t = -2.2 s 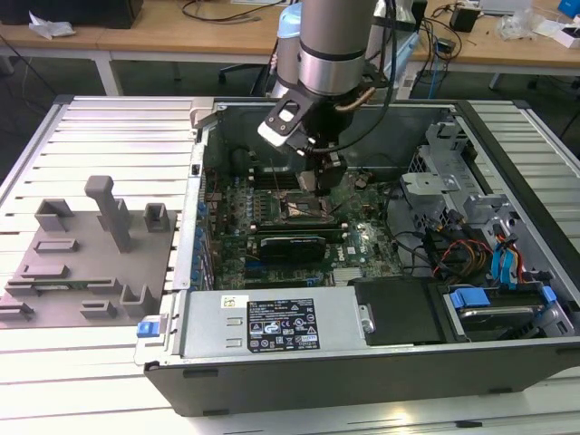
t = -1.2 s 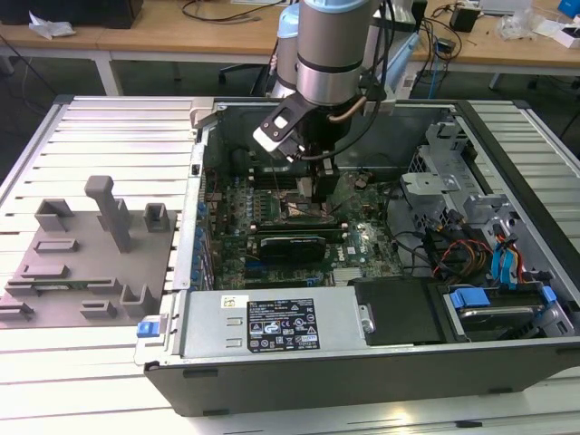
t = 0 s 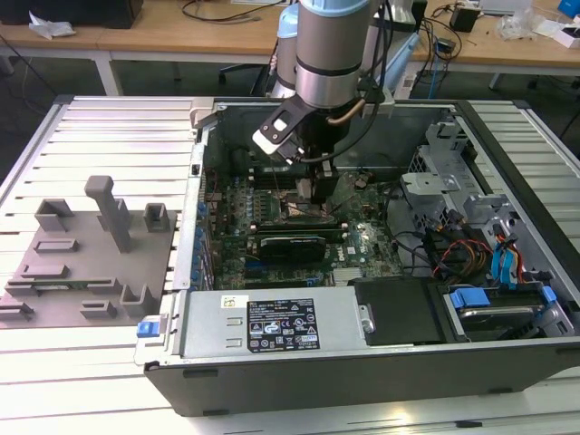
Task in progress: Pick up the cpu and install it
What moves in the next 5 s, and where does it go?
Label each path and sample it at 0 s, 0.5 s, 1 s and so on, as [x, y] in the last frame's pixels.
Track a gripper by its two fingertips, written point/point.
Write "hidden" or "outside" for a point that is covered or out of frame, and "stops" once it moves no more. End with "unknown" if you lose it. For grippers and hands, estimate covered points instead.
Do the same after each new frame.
square silver CPU: [307, 188] [307, 190] [306, 192] [304, 194] [304, 194] [304, 196] [303, 196] [303, 198] stops
gripper: [317, 202]/[312, 182] [316, 204]/[311, 184] [314, 205]/[310, 185] [313, 207]/[308, 187] [313, 207]/[308, 187] [311, 209]/[306, 189] [310, 209]/[306, 189] [309, 209]/[305, 189] [307, 212]/[304, 192] stops

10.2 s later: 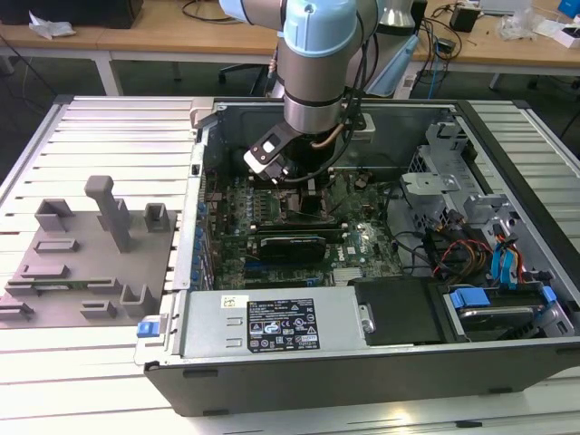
gripper: [305, 217]/[303, 197] [305, 217]/[303, 197] [305, 217]/[303, 197] [306, 217]/[303, 195] [306, 213]/[303, 191] [306, 213]/[303, 191] [305, 206]/[304, 200] stops

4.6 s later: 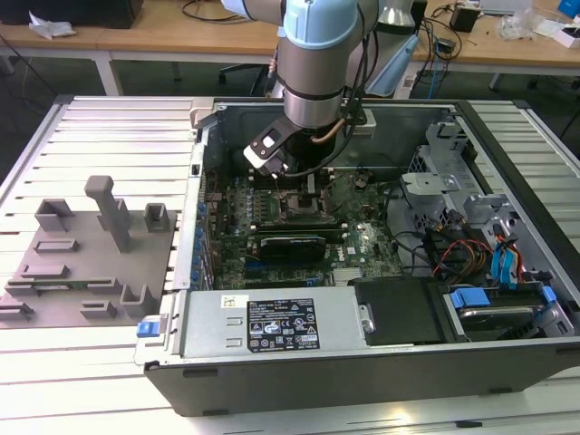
gripper: [304, 204]/[304, 204] [304, 205]/[304, 205] [305, 197]/[305, 197] [307, 186]/[307, 186] [307, 182]/[307, 182] [307, 183]/[307, 182] [307, 183]/[307, 182] [307, 182]/[307, 182] stops

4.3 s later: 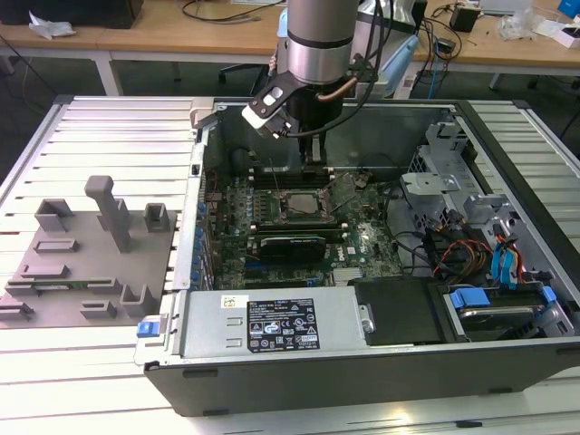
gripper: [307, 180]/[307, 180] [308, 178]/[308, 178] [308, 178]/[308, 178] [311, 178]/[311, 178] [313, 178]/[313, 178] [315, 178]/[315, 178] [320, 178]/[320, 178] [323, 177]/[323, 177] [324, 175]/[324, 175] stops

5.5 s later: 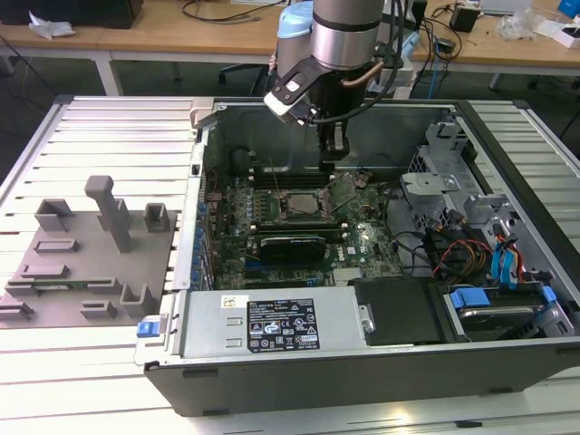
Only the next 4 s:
gripper: [325, 171]/[325, 171] [327, 171]/[327, 171] [339, 171]/[339, 170] [353, 170]/[353, 170] [364, 170]/[364, 170] [367, 173]/[367, 173] [367, 179]/[367, 179] [367, 185]/[367, 185] [367, 186]/[367, 186]

